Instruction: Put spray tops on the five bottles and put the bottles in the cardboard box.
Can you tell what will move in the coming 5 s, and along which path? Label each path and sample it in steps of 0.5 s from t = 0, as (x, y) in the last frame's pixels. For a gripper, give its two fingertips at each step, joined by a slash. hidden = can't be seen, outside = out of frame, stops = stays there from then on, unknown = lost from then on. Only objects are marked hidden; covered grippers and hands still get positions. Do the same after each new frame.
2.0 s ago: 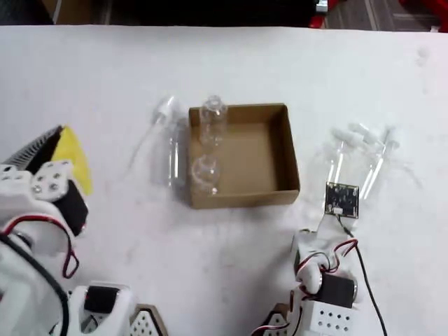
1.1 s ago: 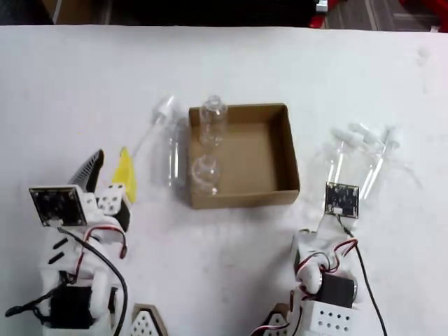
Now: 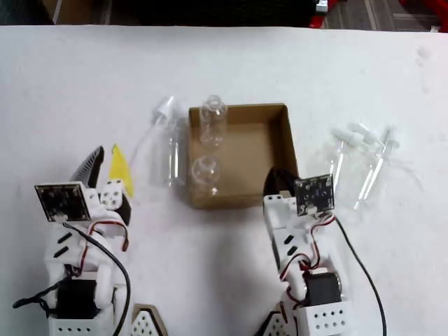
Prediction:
left gripper: (102, 146)/(115, 144) (132, 160)/(153, 170) (141, 158)/(163, 172) (132, 145)/(156, 155) (130, 136)/(152, 148) (136, 118)/(160, 126) (145, 104)/(172, 107) (154, 102)/(179, 102) (157, 109)/(184, 111) (158, 115)/(185, 118) (158, 118)/(183, 120)

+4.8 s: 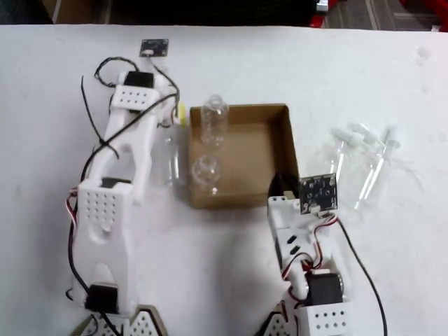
clear plastic bottle: (173, 153) (162, 156) (159, 154) (152, 139) (169, 153) (209, 149) (264, 134) (269, 130) (260, 134) (249, 140) (235, 146)
left gripper: (159, 113)/(183, 116) (157, 124)/(184, 127) (158, 117)/(176, 119) (150, 95)/(166, 97) (171, 93)/(187, 95) (213, 87)/(228, 89) (270, 78)/(283, 81) (280, 83)/(290, 88) (273, 93)/(284, 98) (268, 97)/(281, 102) (265, 97)/(282, 104)
right gripper: (277, 174)/(283, 173) (277, 174)/(283, 173) (277, 174)/(283, 173) (277, 174)/(283, 173) (297, 170)/(304, 170) (317, 168)/(324, 168) (336, 166)/(342, 167) (341, 166)/(346, 167) stops

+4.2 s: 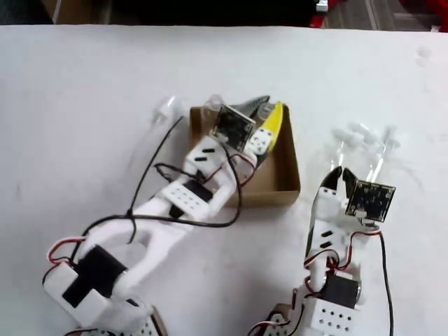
clear plastic bottle: (257, 137) (243, 143) (229, 148) (218, 153) stops
left gripper: (270, 97)/(281, 102) (267, 97)/(282, 103) (264, 97)/(283, 105) (263, 95)/(284, 104) (248, 82)/(271, 91) (166, 72)/(194, 75) (103, 132)/(127, 126) (79, 156)/(101, 148) (81, 157)/(103, 150) stops
right gripper: (341, 166)/(346, 167) (341, 166)/(346, 167) (341, 166)/(346, 167) (341, 166)/(346, 167) (340, 166)/(345, 167) (328, 165)/(335, 166) (289, 167)/(302, 166) (244, 158)/(260, 153) (195, 144)/(213, 132) (178, 143)/(196, 129) (183, 145)/(194, 133)

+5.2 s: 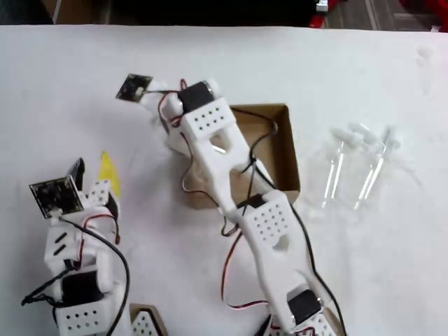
clear plastic bottle: (218, 153) (240, 145) (263, 136) (270, 133) (257, 136) (246, 138) (246, 137) (246, 138) (249, 141) hidden hidden
right gripper: (185, 145)/(193, 134) (212, 128)/(223, 120) (240, 112)/(253, 106) (253, 104)/(268, 100) (244, 108)/(260, 105) (237, 112)/(253, 109) (238, 110)/(254, 108) (237, 111)/(253, 109) (238, 112)/(260, 110) (237, 111)/(264, 108) (231, 100)/(259, 96)

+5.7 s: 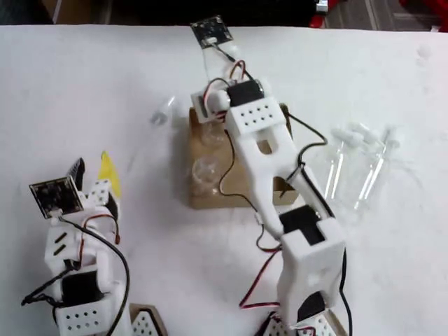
clear plastic bottle: (215, 121) (211, 125) (212, 134) (213, 143) (215, 149) (216, 151) (218, 150) (219, 149) (219, 149) (211, 131) (242, 55)
right gripper: (207, 107)/(232, 99) (206, 110)/(229, 102) (204, 119)/(224, 108) (201, 128)/(219, 114) (206, 136)/(218, 118) (218, 138)/(225, 118) (223, 144)/(227, 122) (223, 156)/(224, 131) (224, 161)/(223, 137) (212, 135)/(216, 113) (230, 69)/(251, 46)

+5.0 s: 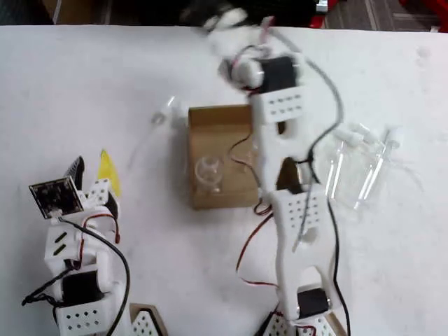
clear plastic bottle: (242, 55) (309, 44) (254, 48) (260, 80) (251, 122) (219, 146) (197, 160) (206, 167) (204, 178) (195, 178) (193, 179)
left gripper: (81, 155)/(103, 149) (81, 155)/(103, 149) (81, 155)/(103, 149) (87, 154)/(110, 147) (117, 141)/(144, 143) (126, 136)/(155, 139) (169, 148)/(197, 158) (164, 147)/(206, 163) (164, 147)/(204, 158) (165, 147)/(190, 154) (164, 147)/(197, 157)
right gripper: (230, 69)/(251, 46) (293, 41)/(324, 34) (225, 35)/(268, 30) (230, 72)/(275, 67) (223, 117)/(262, 108) (193, 147)/(228, 131) (174, 163)/(208, 144) (179, 169)/(213, 147) (181, 186)/(211, 155) (175, 191)/(202, 159) (175, 192)/(201, 160)

